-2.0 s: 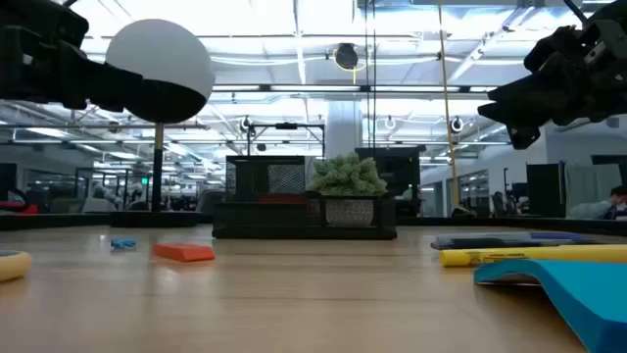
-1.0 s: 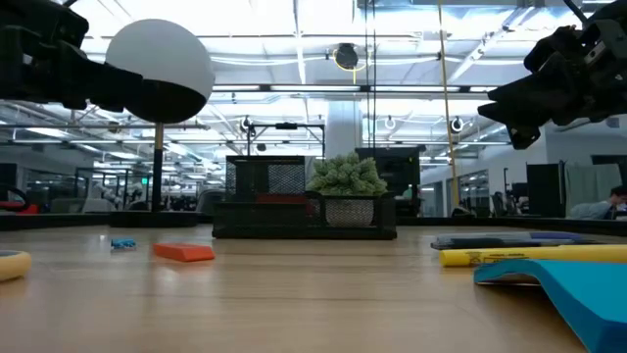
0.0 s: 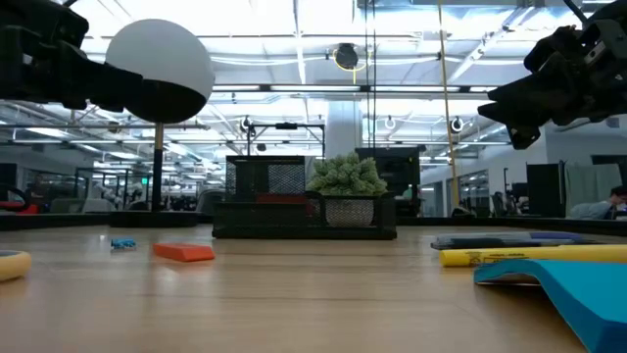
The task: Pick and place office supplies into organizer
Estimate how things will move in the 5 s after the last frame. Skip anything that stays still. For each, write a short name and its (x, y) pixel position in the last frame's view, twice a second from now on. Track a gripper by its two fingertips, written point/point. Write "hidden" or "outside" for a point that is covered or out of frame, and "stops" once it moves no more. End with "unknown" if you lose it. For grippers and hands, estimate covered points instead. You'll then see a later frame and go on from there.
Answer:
robot's left gripper: (156, 86)/(142, 80) (156, 86)/(142, 80) (156, 82)/(142, 84) (156, 80)/(142, 82) (156, 67)/(142, 53) (148, 19)/outside outside outside outside stops
robot's right gripper: (489, 124)/(480, 135) (489, 124)/(480, 135) (486, 117)/(477, 129) (483, 81)/(474, 96) (487, 49)/(477, 66) (502, 9)/(489, 27) outside outside (448, 16)/(440, 27) (462, 67)/(453, 74) (492, 114)/(481, 118)

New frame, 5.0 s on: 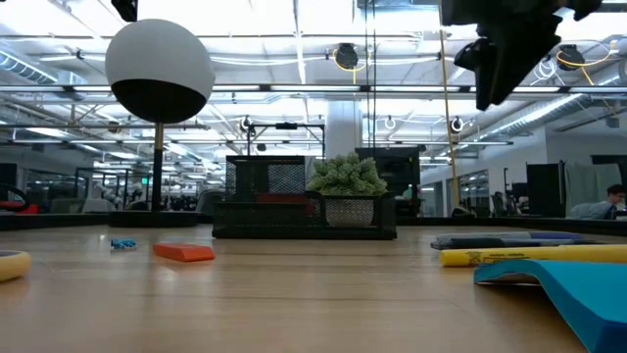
gray marker with blue cap: (508, 237) (508, 237) (508, 237) (508, 237) (508, 237) (508, 237) (508, 237) (507, 237) (506, 230) (484, 192) (424, 137)
robot's right gripper: (492, 114)/(481, 118) (515, 159)/(501, 162) (521, 187)/(505, 189) (525, 219)/(508, 219) (524, 237)/(507, 236) (537, 251)/(521, 249) (550, 271)/(536, 267) (550, 271)/(544, 269) (550, 248)/(545, 247) (509, 206)/(504, 208) (438, 151)/(435, 152)

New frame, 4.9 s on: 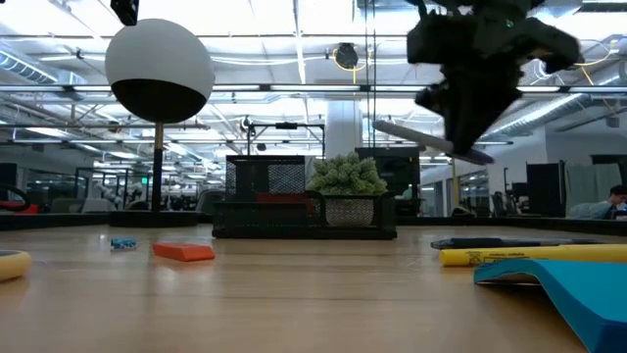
gray marker with blue cap: (434, 142) (384, 116) (352, 111) (322, 113) (299, 119) (293, 123) (292, 135) (296, 168) (295, 179) (282, 189) (279, 191)
robot's right gripper: (451, 162)/(447, 163) (399, 134)/(396, 133) (367, 119)/(365, 115) (335, 122)/(332, 118) (312, 113)/(309, 110) (295, 115)/(292, 112) (303, 129)/(299, 126) (310, 152)/(307, 149) (311, 155)/(302, 148) (303, 141)/(291, 130) (315, 117)/(307, 102)

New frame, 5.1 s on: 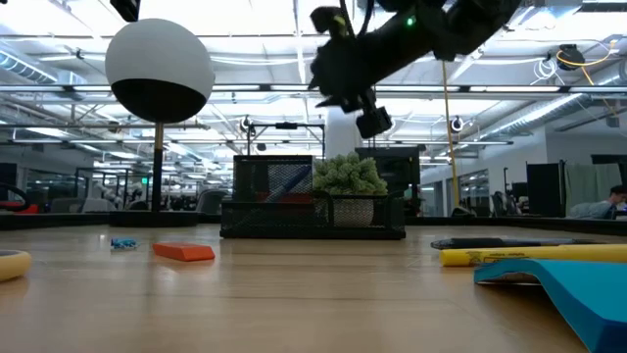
robot's right gripper: (318, 109)/(312, 95) (337, 72)/(338, 59) (355, 54)/(358, 47) (381, 81)/(380, 81) (410, 46)/(405, 58) (477, 126)/(469, 132) (505, 174)/(490, 183) (488, 215)/(474, 220) (488, 251)/(474, 252) (471, 269)/(460, 266) (475, 281)/(467, 277)

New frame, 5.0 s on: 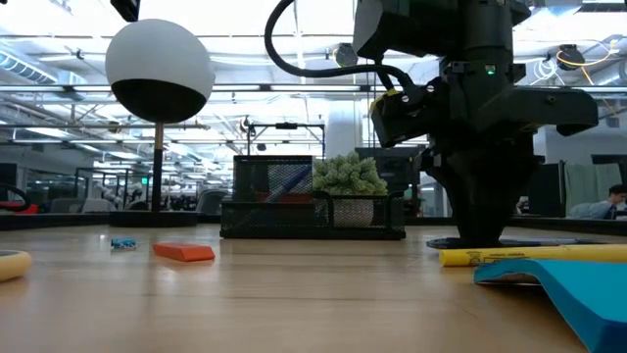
black pen: (515, 243) (515, 243) (479, 240) (444, 194) (409, 147) (339, 69) (295, 56) (286, 29) (277, 2) hidden hidden
robot's left gripper: outside outside outside outside outside outside outside (199, 1)/outside outside outside outside
robot's right gripper: (475, 281)/(467, 277) (471, 280)/(468, 278) (443, 254)/(441, 253) (430, 242)/(428, 242) (363, 137)/(361, 141) (309, 51)/(308, 54) (277, 39)/(276, 41) outside outside outside outside

